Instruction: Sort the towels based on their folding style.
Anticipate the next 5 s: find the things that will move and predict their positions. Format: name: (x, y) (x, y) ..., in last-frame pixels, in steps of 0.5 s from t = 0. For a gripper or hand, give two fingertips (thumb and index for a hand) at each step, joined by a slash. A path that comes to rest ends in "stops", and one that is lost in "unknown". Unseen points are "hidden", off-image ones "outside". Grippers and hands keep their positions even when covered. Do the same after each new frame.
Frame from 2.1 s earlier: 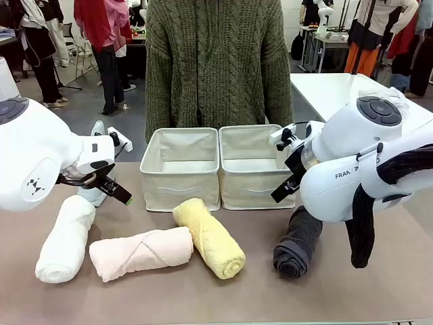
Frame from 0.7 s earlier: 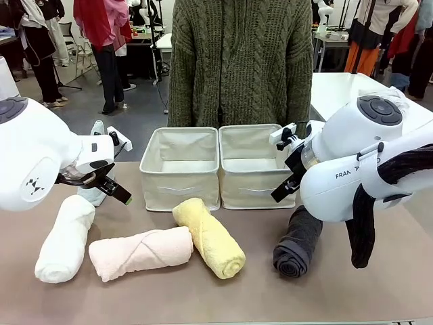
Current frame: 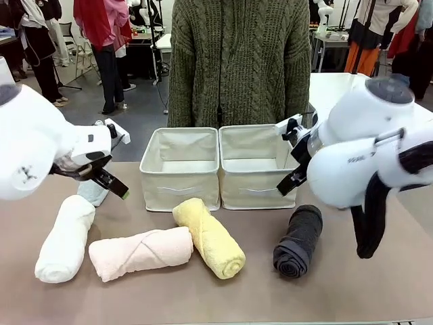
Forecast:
robot's left gripper: (126, 195)/(104, 180) (90, 145)/(68, 126) (81, 128)/(57, 108) (76, 132)/(62, 116) (18, 112)/(22, 104) outside outside outside stops
robot's right gripper: (305, 177)/(281, 192) (337, 127)/(309, 144) (340, 119)/(311, 137) (340, 127)/(320, 139) (390, 109)/(402, 105) outside outside outside stops

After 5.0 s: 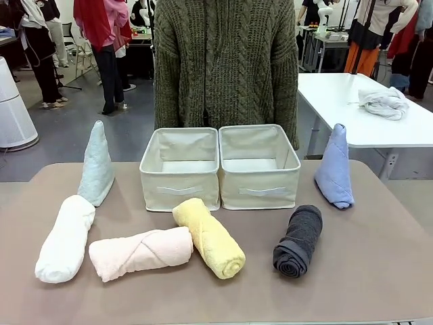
yellow rolled towel: (209, 238) (209, 238) (209, 238) (209, 238) (209, 238) (218, 224) (231, 193) (250, 118) (251, 107) (250, 126) (251, 142)
hand on the left: outside outside outside outside outside outside outside outside outside (197, 132)/(194, 142) (221, 114)/(222, 128)
hand on the right: outside (296, 101)/(296, 120) (269, 137)/(280, 153) (235, 183)/(259, 194) (201, 229)/(239, 235) (206, 223)/(246, 230) (222, 187)/(260, 198) (244, 100)/(270, 124) (252, 89)/(247, 112) (247, 111)/(238, 130) (245, 130)/(241, 148)
robot's left gripper: outside outside outside outside outside outside outside outside (49, 111)/(36, 103) (57, 116)/(42, 109) (65, 116)/(49, 109)

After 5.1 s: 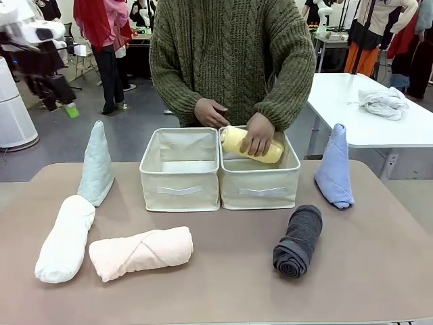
yellow rolled towel: (252, 145) (253, 153) (252, 156) stops
pale teal triangular towel: (97, 169) (97, 169) (97, 169) (97, 169) (96, 168) (95, 167) (62, 145) (9, 110) (2, 105) (16, 102) hidden
hand on the left: (227, 110)/(229, 125) (227, 111)/(228, 126) outside outside outside outside outside outside outside (163, 94)/(156, 102) (163, 116)/(155, 126)
hand on the right: (245, 133)/(242, 152) (242, 144)/(239, 162) (246, 140)/(245, 155) (253, 126)/(254, 136) outside outside outside outside outside outside outside
robot's left gripper: (74, 116)/(56, 110) (105, 130)/(79, 125) (109, 141)/(83, 134) (101, 145)/(95, 143) (98, 141)/(97, 141) (99, 141)/(95, 140) (79, 115)/(75, 113) outside outside (38, 57)/(37, 55) outside

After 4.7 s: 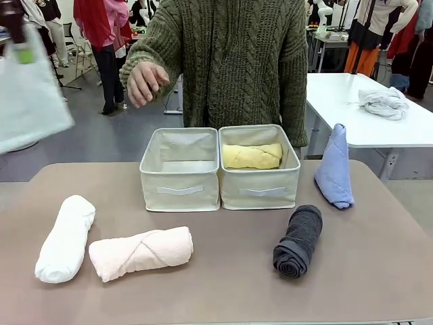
pink rolled towel: (141, 253) (141, 252) (141, 252) (140, 250) (152, 195) (214, 102) (245, 109) (260, 139) (257, 152) (254, 164) (254, 165)
pale teal triangular towel: (24, 102) hidden hidden hidden hidden hidden hidden (39, 91) (39, 91) (40, 91) (50, 91)
hand on the left: (167, 83)/(156, 90) (161, 138)/(154, 149) (154, 194)/(151, 209) (149, 237)/(149, 254) (162, 171)/(156, 198) (212, 86)/(214, 102) (240, 97)/(245, 110) (256, 128)/(262, 141) (257, 141)/(261, 154) (258, 153)/(260, 168) (260, 148)/(263, 163)
hand on the right: outside outside outside outside outside (292, 153)/(296, 162) (288, 136)/(294, 146) (284, 121)/(291, 131) (281, 125)/(288, 131) (278, 129)/(285, 131) (284, 134)/(288, 140)
robot's left gripper: (24, 60)/(23, 58) outside outside outside outside outside outside (43, 46)/(43, 44) stops

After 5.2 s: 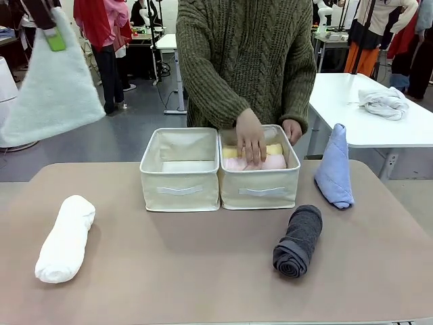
pale teal triangular towel: (54, 91) (98, 94) (120, 100) (177, 120) (190, 134) (186, 150) (185, 162) (186, 170) stops
hand on the left: (260, 146)/(264, 160) (235, 108)/(237, 120) (178, 127)/(173, 135) outside outside outside outside outside outside outside outside
hand on the right: (287, 136)/(290, 144) (293, 152)/(295, 160) outside outside outside (284, 136)/(288, 144) (288, 105)/(292, 112) (291, 99)/(301, 109) (288, 165)/(311, 183) (285, 221)/(319, 245) (286, 231)/(317, 254)
robot's left gripper: (58, 48)/(58, 45) (109, 56)/(110, 53) (135, 67)/(136, 64) (191, 94)/(192, 91) (204, 109)/(206, 106) (198, 132)/(200, 128) (191, 152)/(193, 149) (193, 161)/(195, 158) (192, 164)/(194, 160) (191, 165)/(196, 156) (189, 163)/(198, 149)

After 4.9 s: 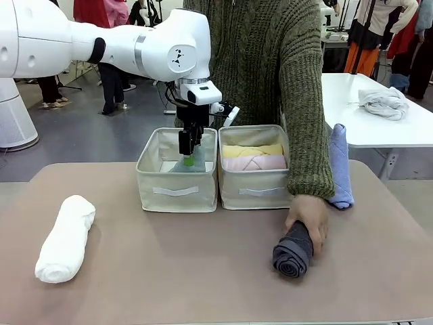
dark gray rolled towel: (298, 242) (298, 239) (305, 183) (279, 94) (258, 131) (260, 160) (258, 171) (258, 178) stops
hand on the left: outside outside outside outside (229, 110)/(229, 121) (231, 116)/(230, 131) (231, 117)/(230, 131) (230, 118)/(229, 131) (229, 117)/(229, 131) (230, 115)/(230, 129) outside
hand on the right: (286, 232)/(317, 255) (289, 227)/(318, 251) (296, 169)/(329, 196) (286, 73)/(283, 101) (259, 113)/(253, 135) (255, 147)/(253, 169) (248, 156)/(251, 177) (244, 163)/(250, 183) (244, 162)/(250, 181) (257, 139)/(259, 152) (283, 93)/(279, 100)
robot's left gripper: (189, 164)/(198, 150) (187, 150)/(196, 135) (135, 117)/(146, 101) (74, 122)/(90, 104) (73, 121)/(88, 103) (59, 111)/(73, 95) outside/(13, 75) outside outside stops

